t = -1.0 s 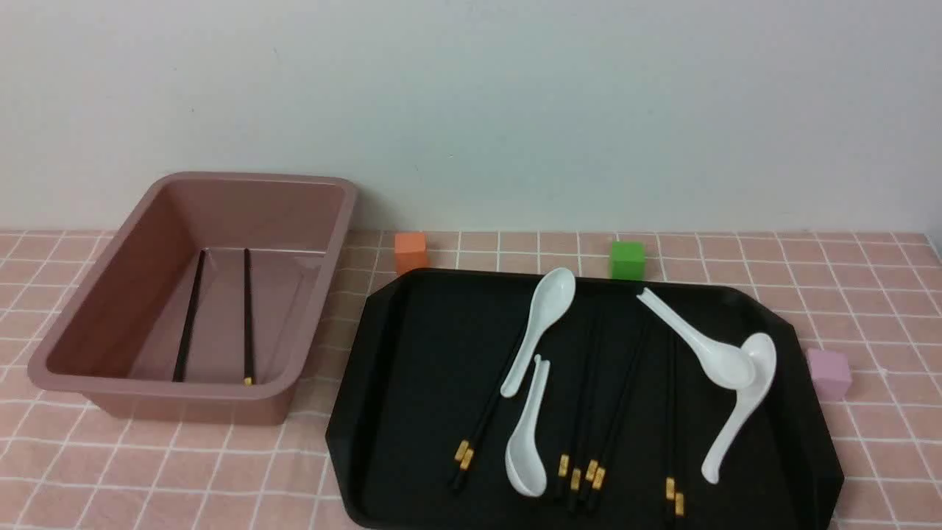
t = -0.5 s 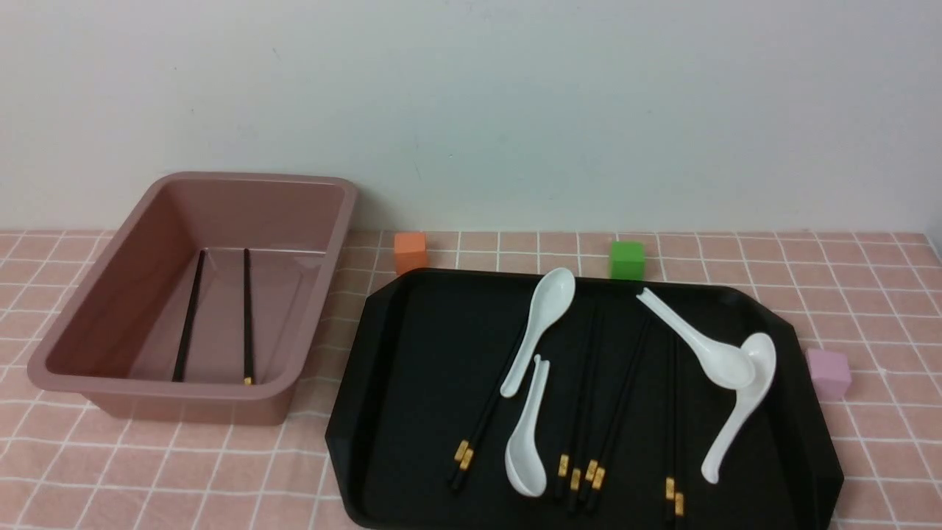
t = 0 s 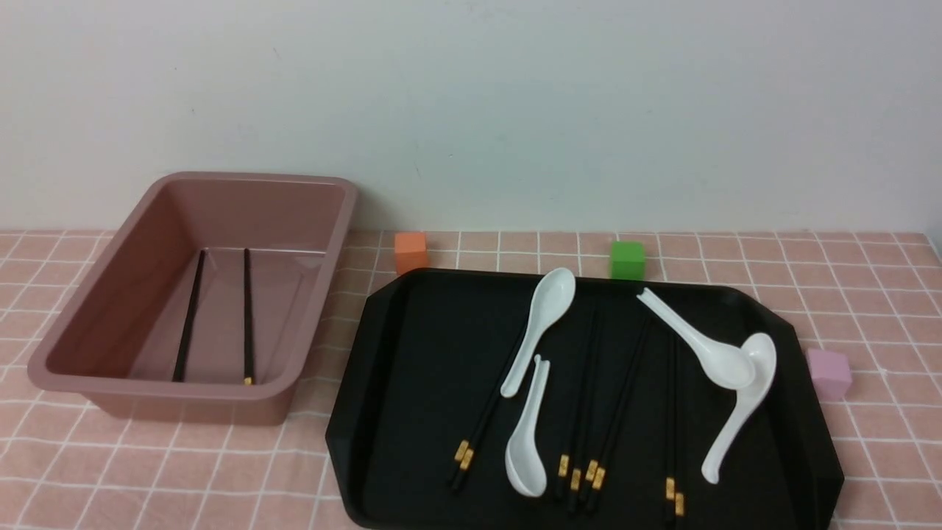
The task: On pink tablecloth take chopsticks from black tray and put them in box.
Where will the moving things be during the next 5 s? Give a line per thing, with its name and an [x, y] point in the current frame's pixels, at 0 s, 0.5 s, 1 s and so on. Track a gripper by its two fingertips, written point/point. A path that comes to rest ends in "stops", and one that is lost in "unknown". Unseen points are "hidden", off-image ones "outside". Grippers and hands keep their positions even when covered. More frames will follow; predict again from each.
black chopstick pair with gold bands: [493, 399] [493, 399] [493, 399] [493, 399] [493, 399] [493, 399] [506, 395] [495, 303] [246, 202] [201, 242] [226, 307]
white soup spoon: [540, 327] [540, 327] [540, 327] [540, 327] [540, 327] [540, 327] [612, 349] [661, 368] stops
robot's left gripper: outside [25, 505]/[32, 495] [179, 454]/[180, 454] [412, 464]/[412, 464] [442, 458]/[475, 474] [452, 448]/[487, 467] [455, 456]/[468, 463] [444, 386]/[459, 392] [211, 279]/[230, 281] [164, 309]/[182, 311] [140, 288]/[194, 292]

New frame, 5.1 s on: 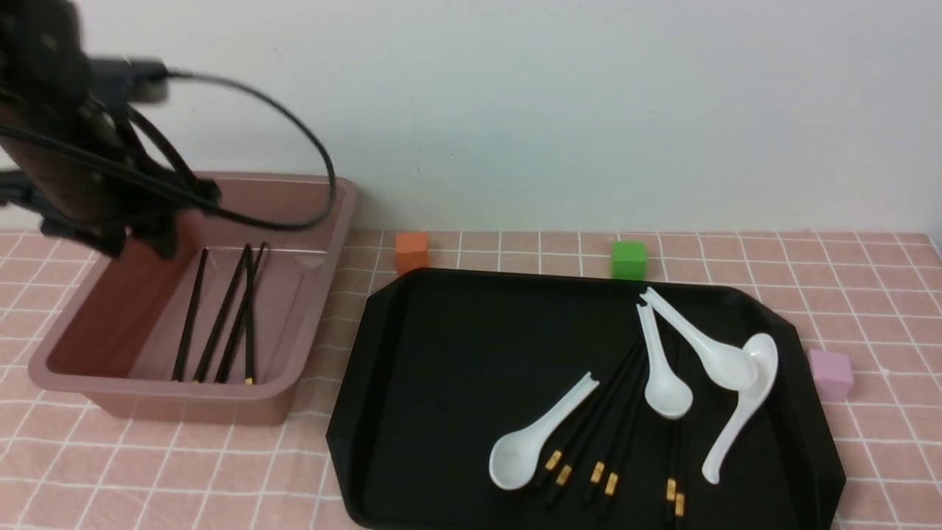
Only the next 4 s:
robot's left gripper: [124, 250]/[173, 252] outside outside outside outside stops

